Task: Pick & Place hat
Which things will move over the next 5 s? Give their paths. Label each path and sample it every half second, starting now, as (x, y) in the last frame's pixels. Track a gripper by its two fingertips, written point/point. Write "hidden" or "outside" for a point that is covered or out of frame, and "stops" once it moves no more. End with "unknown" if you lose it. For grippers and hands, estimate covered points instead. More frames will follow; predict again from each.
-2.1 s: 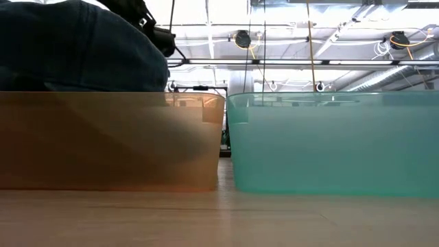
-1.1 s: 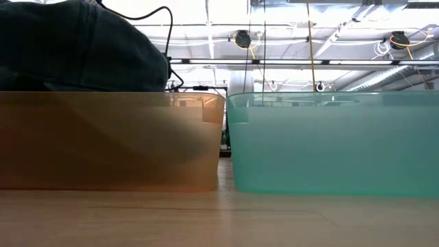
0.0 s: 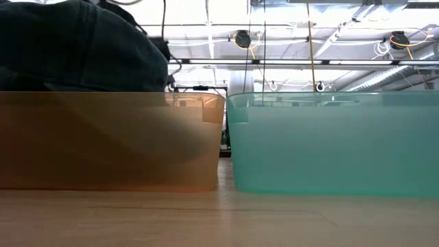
dark olive cap: hidden (174, 83) (167, 30) (169, 5) (182, 3) (197, 1) (210, 1) (211, 1) (211, 1) (229, 1) (259, 1)
left gripper: (150, 123)/(153, 123) (159, 79)/(163, 78) (164, 32)/(167, 30) (162, 8)/(165, 7) outside outside outside outside outside outside outside

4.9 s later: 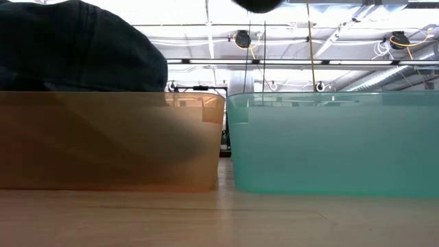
dark olive cap: (258, 1) (269, 1) (319, 1) (325, 7) (327, 28) (331, 48) (345, 64) (359, 80) (370, 93) stops

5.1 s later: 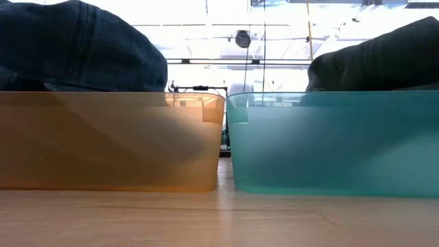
left gripper: outside outside outside outside (139, 32)/(152, 25) (131, 63)/(148, 58) (118, 115)/(141, 111) (117, 141)/(139, 139) (125, 145)/(135, 144) (138, 110)/(142, 109) (152, 48)/(156, 46)

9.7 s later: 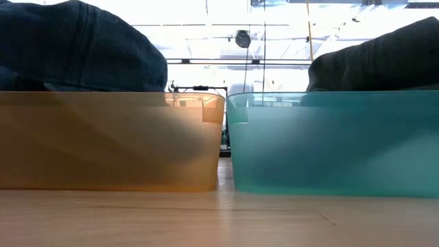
dark gray cap: hidden (261, 8) (268, 25) (295, 41) (334, 51) (358, 78) (366, 87) (368, 82) stops
blue denim cap: (86, 79) (86, 79) (86, 79) (86, 79) (86, 79) (80, 79) (77, 80) stops
teal plastic bin: (338, 143) (338, 143) (338, 143) (338, 143) (338, 143) (332, 142) (328, 141) stops
right gripper: outside outside outside outside outside (381, 45)/(390, 45) (372, 30)/(397, 28) outside outside outside outside

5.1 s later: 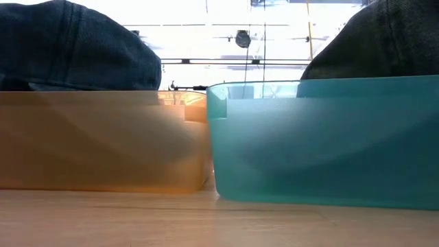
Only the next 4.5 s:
right gripper: outside outside outside outside (269, 18)/(285, 21) (256, 65)/(261, 70) (263, 94)/(272, 97) (269, 123)/(282, 124) (274, 133)/(286, 133) (276, 115)/(280, 115)

